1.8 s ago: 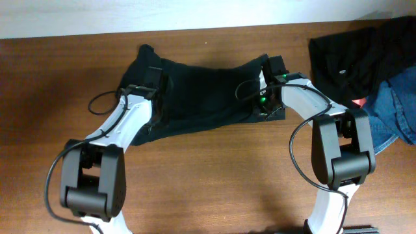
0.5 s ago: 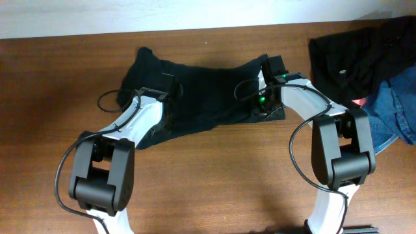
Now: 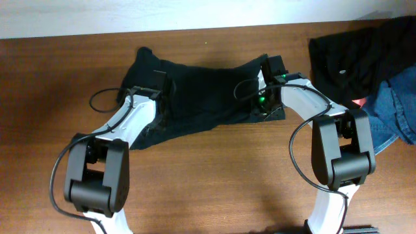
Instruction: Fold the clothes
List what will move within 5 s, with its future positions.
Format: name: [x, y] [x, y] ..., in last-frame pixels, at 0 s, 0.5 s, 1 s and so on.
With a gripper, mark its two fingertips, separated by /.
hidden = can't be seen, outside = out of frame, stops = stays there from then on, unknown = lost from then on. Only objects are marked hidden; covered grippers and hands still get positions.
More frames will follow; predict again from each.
robot's left gripper: [139, 121]/[153, 123] [148, 119]/[158, 121] [151, 128]/[160, 129] [150, 129]/[161, 131] [150, 127]/[161, 130] [155, 127]/[157, 128] [155, 125]/[155, 125] [150, 113]/[150, 113] [147, 96]/[156, 99] [130, 102]/[149, 106] [155, 110]/[155, 110]

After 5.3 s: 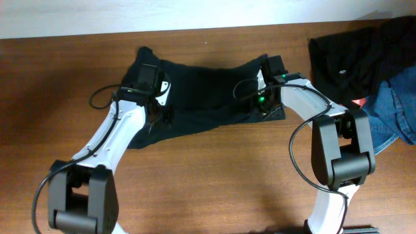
robot's left gripper: [162, 117]/[162, 117] [160, 125]/[160, 125] [157, 127]/[157, 127] [142, 117]/[142, 117] [134, 96]/[134, 96] [134, 116]/[134, 116] [144, 129]/[144, 129] [142, 133]/[142, 133] [142, 131]/[142, 131] [139, 131]/[139, 131] [133, 123]/[133, 123]
robot's right gripper: [248, 111]/[261, 112] [248, 111]/[261, 112] [248, 111]/[261, 112] [248, 111]/[261, 112] [248, 111]/[261, 112] [247, 111]/[262, 112] [247, 111]/[262, 111] [252, 115]/[266, 115] [260, 118]/[270, 118] [267, 125]/[278, 125] [268, 120]/[280, 120]

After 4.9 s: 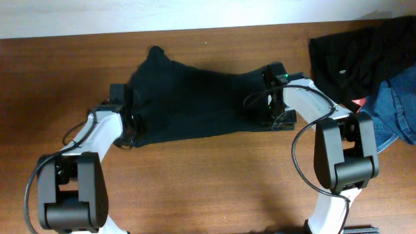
robot's left gripper: [135, 134]/[135, 134] [113, 63]/[127, 58] [129, 38]/[141, 35] [138, 31]/[152, 27] [143, 48]/[157, 45] [144, 49]/[158, 48] [147, 47]/[161, 46] [148, 47]/[160, 47] [148, 48]/[158, 48] [150, 49]/[157, 49] [154, 49]/[154, 49]
robot's right gripper: [268, 125]/[280, 125] [261, 85]/[288, 85] [266, 56]/[294, 56] [275, 49]/[301, 52] [269, 64]/[292, 66] [262, 64]/[285, 65] [261, 64]/[284, 64] [259, 69]/[281, 69] [260, 69]/[280, 70] [265, 71]/[276, 71] [269, 70]/[271, 70]

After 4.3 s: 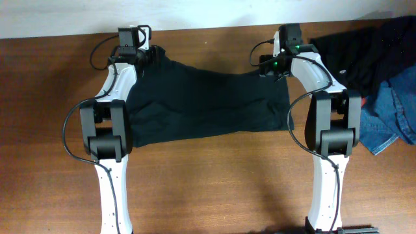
robot's left gripper: [148, 49]/[159, 49] [154, 49]/[154, 49] [153, 46]/[153, 46] [154, 48]/[154, 48] [153, 47]/[153, 47] [150, 46]/[150, 46] [148, 49]/[148, 49] [148, 49]/[148, 49] [148, 49]/[148, 49] [146, 47]/[146, 47] [140, 51]/[140, 51]
robot's right gripper: [261, 70]/[280, 70] [267, 71]/[274, 71] [270, 69]/[270, 69] [270, 69]/[270, 69] [270, 69]/[270, 69] [269, 69]/[270, 69] [262, 63]/[276, 63] [264, 65]/[274, 65] [269, 65]/[269, 65] [269, 67]/[269, 67] [274, 60]/[274, 60]

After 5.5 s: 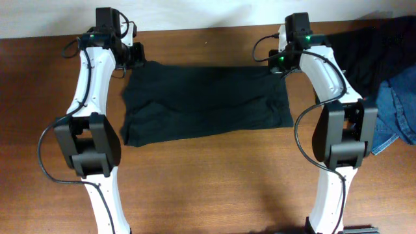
dark green shirt: [203, 101] [203, 109] [203, 112] [202, 112] [202, 117] stops
robot's left gripper: [139, 59]/[139, 59] [139, 76]/[139, 76] [139, 88]/[139, 88] [128, 87]/[128, 87] [134, 99]/[134, 99] [129, 116]/[144, 112] [133, 94]/[143, 91] [156, 95]/[156, 95] [157, 108]/[157, 108] stops
robot's right gripper: [275, 67]/[275, 67] [268, 75]/[268, 75] [272, 83]/[272, 83] [278, 86]/[278, 86] [278, 98]/[278, 98] [273, 107]/[282, 107] [269, 93]/[284, 92] [271, 94]/[271, 94] [270, 109]/[270, 109] [274, 122]/[274, 122] [269, 110]/[269, 110]

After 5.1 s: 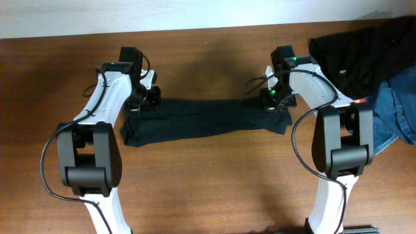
robot's left gripper: [155, 107]/[155, 107] [152, 107]/[152, 107] [152, 123]/[152, 123] [153, 133]/[153, 133] [151, 117]/[151, 117] [150, 124]/[150, 124] [134, 127]/[134, 127] [127, 122]/[127, 122] [136, 116]/[136, 116] [154, 133]/[154, 133] [147, 136]/[147, 136]

